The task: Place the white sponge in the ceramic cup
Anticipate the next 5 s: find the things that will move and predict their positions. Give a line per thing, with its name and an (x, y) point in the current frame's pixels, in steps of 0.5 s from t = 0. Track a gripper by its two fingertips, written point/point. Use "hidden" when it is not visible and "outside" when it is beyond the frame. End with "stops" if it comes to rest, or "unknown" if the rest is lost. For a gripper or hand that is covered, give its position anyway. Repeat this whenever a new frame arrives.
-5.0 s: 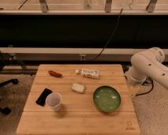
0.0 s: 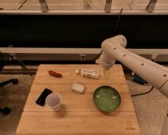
robot's right gripper: (105, 80)/(96, 66) (102, 79)/(92, 66) (98, 79)/(87, 66) (94, 79)/(83, 67) (91, 80)/(80, 69) (89, 82)/(78, 70) (88, 84)/(76, 72) (87, 86)/(75, 75) (88, 87)/(75, 77) (88, 88)/(75, 79) (85, 88)/(71, 80)

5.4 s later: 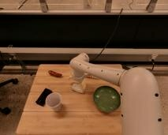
robot's right gripper: (83, 89)/(69, 82) (84, 91)/(70, 84) (83, 91)/(75, 87) (80, 88)/(79, 88) (83, 83)/(82, 83) (83, 80)/(82, 80) (84, 83)/(77, 80) (76, 81)/(75, 81) (69, 84)/(68, 84) (63, 87)/(62, 87) (59, 89)/(58, 88)

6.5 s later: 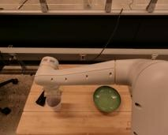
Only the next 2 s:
robot's right gripper: (54, 91)/(52, 91) (54, 92)/(51, 92) (51, 96)/(49, 96) (52, 99)/(49, 100) (61, 99)/(46, 100)

